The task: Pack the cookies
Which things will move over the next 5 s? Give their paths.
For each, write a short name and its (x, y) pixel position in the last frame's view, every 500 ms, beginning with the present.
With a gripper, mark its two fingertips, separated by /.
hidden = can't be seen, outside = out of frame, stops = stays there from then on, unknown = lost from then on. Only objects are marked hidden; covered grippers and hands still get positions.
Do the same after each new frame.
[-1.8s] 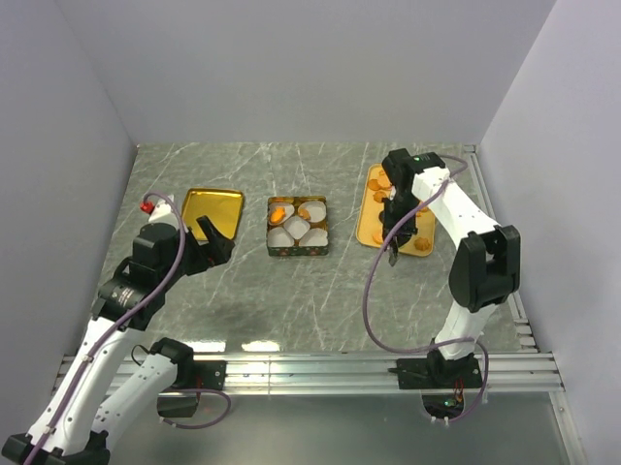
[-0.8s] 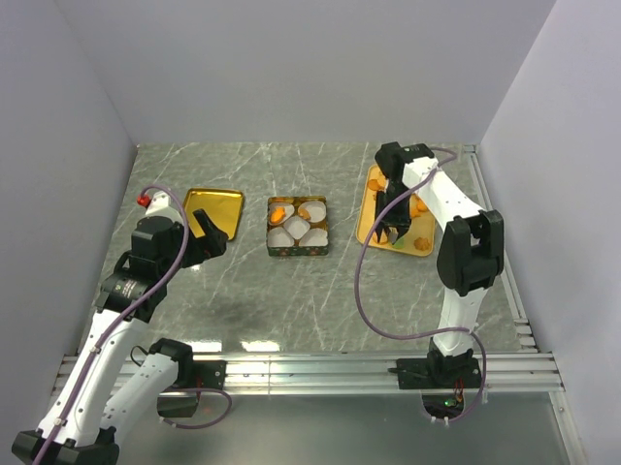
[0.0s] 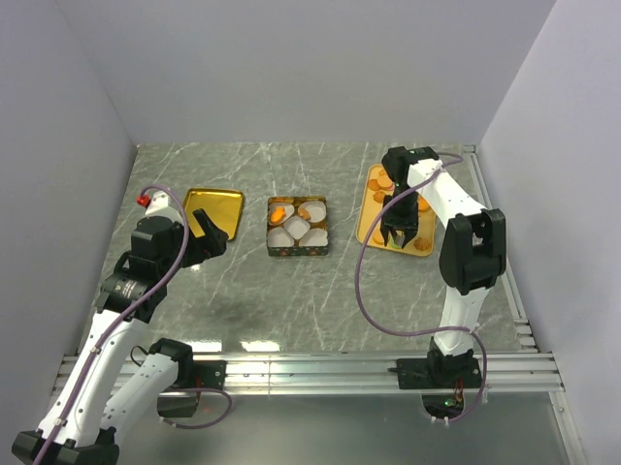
metal tongs: (399, 214) (395, 209) (391, 204) (376, 203) (321, 216) (305, 228) (307, 234) (306, 235) (306, 236) (305, 232) (324, 207)
black sandwich cookie: hidden hidden hidden hidden (309, 197) (294, 216) (295, 226) (296, 229) stops
robot's right gripper: (387, 245)/(402, 247) (384, 249)/(398, 251) (385, 242)/(395, 243) (368, 226)/(378, 228) (310, 236)/(321, 237) (303, 255)/(313, 256) (304, 259)/(314, 260) (304, 259)/(314, 260) (302, 259)/(315, 260) (302, 257)/(317, 258) (307, 225)/(322, 228)

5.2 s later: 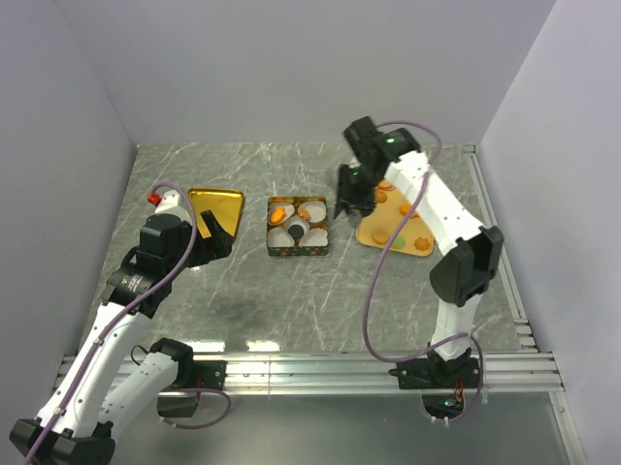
metal tongs: (353, 190) (403, 189) (395, 181) (393, 184) (390, 184) (388, 183) (388, 183) (386, 174) (337, 215) (295, 242) (292, 244)
round orange cookie: (385, 181) (385, 181) hidden hidden hidden hidden hidden hidden (321, 197) (278, 225) (279, 231)
robot's left gripper: (201, 246)/(232, 237) (201, 246)/(231, 237) (197, 245)/(229, 236) (190, 244)/(221, 233) (189, 244)/(220, 233) (189, 244)/(220, 233) (189, 244)/(220, 233) (195, 245)/(226, 236) (203, 247)/(233, 239) stops
robot's right gripper: (335, 217)/(349, 220) (384, 217)/(397, 221) (378, 208)/(391, 212) (379, 211)/(392, 214) (376, 209)/(389, 212) (376, 207)/(387, 210) (376, 207)/(387, 210) (381, 189)/(392, 193) (335, 233)/(346, 235) (291, 265)/(303, 266) (288, 268)/(299, 269)

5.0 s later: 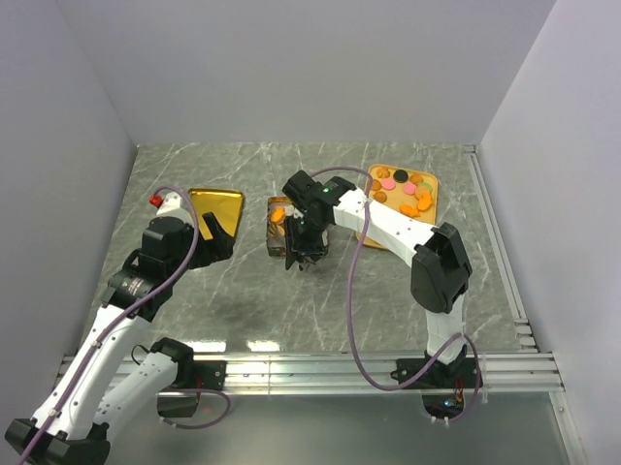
metal tongs: (292, 244) (292, 245) (292, 244) (293, 243) (318, 220) (380, 209) (390, 209) (389, 202) (387, 203) (385, 205) (383, 210)
robot's right gripper: (288, 268)/(299, 269) (289, 269)/(300, 269) (288, 267)/(302, 268) (289, 267)/(303, 267) (308, 240)/(323, 242) (365, 232)/(379, 236) (376, 238)/(390, 241) (376, 231)/(389, 233) stops

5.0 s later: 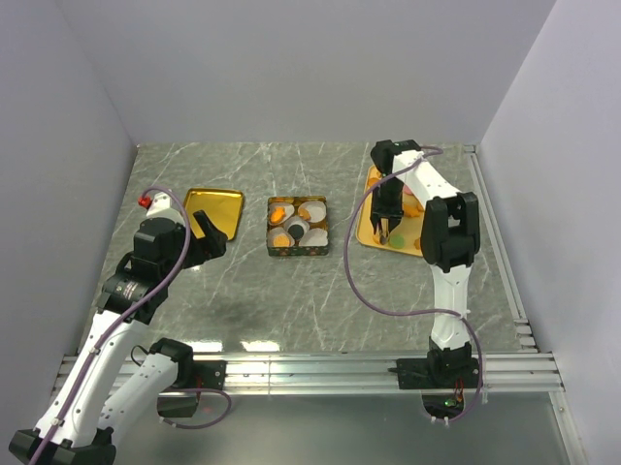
metal tongs: (383, 210) (389, 201) (387, 205) (365, 220) (333, 238) (328, 250) (329, 252) (334, 246) (360, 243) (412, 269) (394, 292)
orange swirl cookie: hidden hidden hidden (354, 196) (318, 211) (313, 229) (315, 236) (315, 243) stops
robot's left gripper: (194, 245)/(225, 235) (195, 245)/(225, 236) (200, 246)/(231, 238) (206, 247)/(237, 241) (208, 248)/(239, 242) stops
robot's right gripper: (377, 234)/(387, 235) (380, 225)/(390, 227) (379, 225)/(389, 228) (355, 242)/(366, 245) (326, 259)/(336, 261) (324, 272)/(334, 273) (323, 273)/(335, 274) (324, 271)/(338, 272) (360, 256)/(374, 260) (403, 291)/(417, 298) (376, 316)/(389, 322)

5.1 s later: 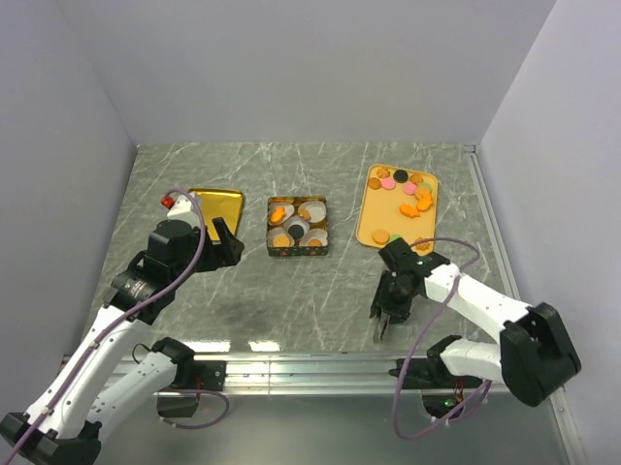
metal tongs: (390, 294) (370, 292) (366, 290) stops
green tin lid with gold inside: (213, 214) (213, 214) (213, 214) (213, 214) (213, 214) (213, 214) (213, 214) (212, 214) (211, 214) (210, 219) (209, 180)
robot's left gripper: (212, 249)/(242, 244) (211, 249)/(241, 244) (206, 247)/(237, 241) (208, 248)/(238, 242) (205, 251)/(236, 243) (197, 234)/(231, 225) (207, 231)/(240, 224) (223, 224)/(253, 223) (230, 224)/(247, 223) (238, 220)/(238, 220) (237, 167)/(237, 167)
robot's right gripper: (372, 316)/(385, 322) (353, 314)/(368, 319) (345, 312)/(367, 319) (340, 299)/(368, 305) (347, 230)/(378, 240) (344, 217)/(376, 221) (349, 217)/(382, 221) (344, 221)/(373, 222) (347, 219)/(374, 219) (343, 216)/(370, 215) (309, 181)/(330, 183)

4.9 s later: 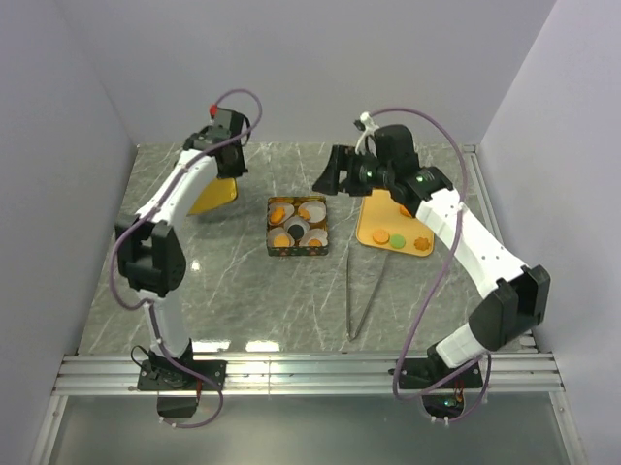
green tin lid with gold inside: (207, 191) (223, 112) (239, 81) (249, 78) (247, 93) (251, 103) (255, 105) (256, 111) (293, 126) (308, 164) (299, 201)
robot's left gripper: (235, 176)/(235, 176) (242, 108)/(242, 108) (237, 72)/(237, 72) (233, 84)/(233, 84) (226, 101)/(226, 101) (227, 110)/(227, 110) (226, 114)/(226, 114) (226, 118)/(219, 115) (234, 139)/(230, 125) (231, 174)/(242, 159) (237, 200)/(252, 189)
robot's right gripper: (314, 187)/(336, 188) (317, 135)/(317, 150) (327, 113)/(314, 126) (321, 107)/(306, 117) (290, 103)/(278, 116) (286, 102)/(265, 113) (274, 104)/(265, 109) (274, 107)/(272, 108) (306, 120)/(305, 121) (322, 144)/(322, 145) (304, 193)/(305, 194)

